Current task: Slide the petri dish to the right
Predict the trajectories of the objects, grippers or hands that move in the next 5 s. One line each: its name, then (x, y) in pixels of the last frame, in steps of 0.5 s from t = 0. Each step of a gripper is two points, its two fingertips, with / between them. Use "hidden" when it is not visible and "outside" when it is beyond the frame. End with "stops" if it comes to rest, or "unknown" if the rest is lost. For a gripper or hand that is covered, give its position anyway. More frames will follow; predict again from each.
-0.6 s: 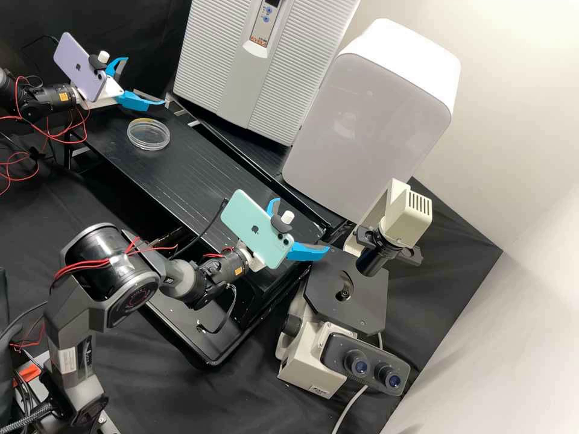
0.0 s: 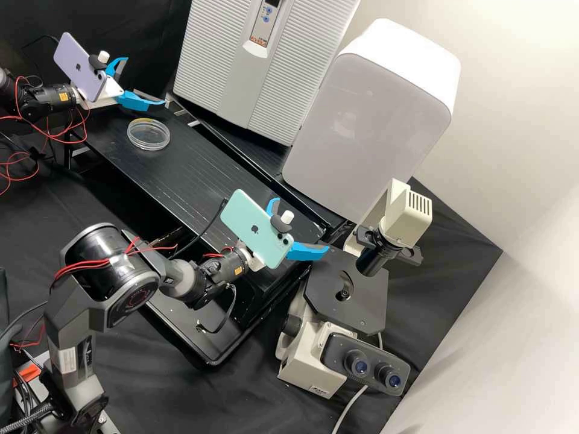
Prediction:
robot's right gripper: (327, 254)/(273, 200) (275, 175)/(203, 142) (231, 121)/(152, 96) (205, 103)/(125, 86) (218, 112)/(146, 97) (202, 116)/(130, 103) (191, 120)/(116, 102) (188, 139)/(115, 125) (183, 147)/(110, 120) (176, 142)/(127, 123) (186, 153)/(140, 134)

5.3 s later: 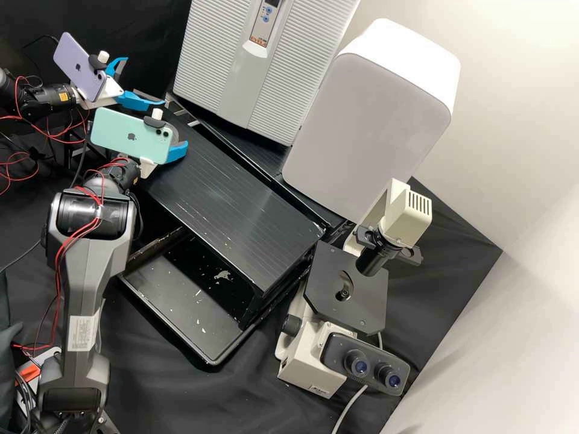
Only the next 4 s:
clear round petri dish: (158, 137) (167, 145) (176, 153) (200, 171) (227, 191) (243, 207) (251, 214) (258, 219) (260, 221)
robot's right gripper: (186, 153)/(140, 135) (188, 153)/(141, 135) (199, 163)/(154, 150) (207, 182)/(160, 166) (239, 205)/(195, 186) (262, 228)/(223, 204) (268, 237)/(229, 210) (278, 245)/(240, 216) (284, 255)/(228, 213)

